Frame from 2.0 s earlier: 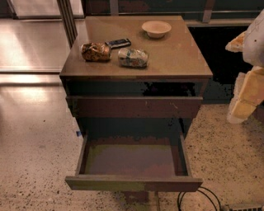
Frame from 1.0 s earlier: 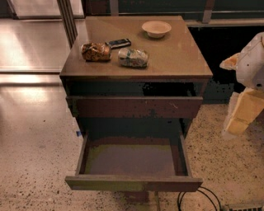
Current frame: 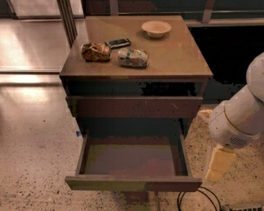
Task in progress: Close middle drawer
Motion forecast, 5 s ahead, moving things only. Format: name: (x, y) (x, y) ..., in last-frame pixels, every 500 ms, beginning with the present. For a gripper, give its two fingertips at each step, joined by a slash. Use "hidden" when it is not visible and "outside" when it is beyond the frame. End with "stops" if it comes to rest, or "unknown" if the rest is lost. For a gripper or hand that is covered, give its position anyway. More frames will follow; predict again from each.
robot gripper: (198, 113)/(208, 185) (196, 117)/(206, 189) (185, 134)/(193, 202) (171, 152)/(178, 209) (159, 169)/(166, 209) (155, 173)/(162, 209) (143, 184)/(150, 209) (142, 187)/(148, 209) (141, 190)/(147, 209) (150, 182)/(153, 209) (148, 183)/(151, 209)

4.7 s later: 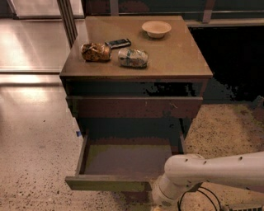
gray wooden drawer: (134, 159) (134, 159) (134, 159) (134, 156) (134, 152) (134, 149) (134, 147) stops
robot gripper: (150, 181)/(153, 209) (148, 184)/(149, 209) (144, 184)/(146, 209) (143, 178)/(145, 209) (143, 170)/(143, 208) (143, 162)/(141, 204) (143, 156)/(140, 200) (144, 155)/(140, 199) (143, 163)/(139, 209) (138, 169)/(134, 209) (136, 167)/(132, 209)

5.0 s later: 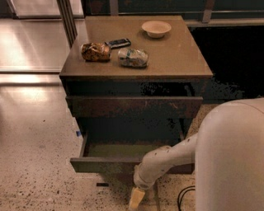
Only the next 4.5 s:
gray wooden drawer: (134, 145) (134, 136) (134, 131) (134, 128) (134, 126) (134, 123) stops
robot gripper: (136, 167)/(132, 209) (137, 153)/(133, 194) (137, 146)/(132, 185) (135, 142)/(131, 179) (134, 137)/(130, 172) (135, 131)/(129, 169) (134, 133)/(128, 171) (131, 139)/(125, 177) (132, 137)/(126, 173) (132, 134)/(127, 169)

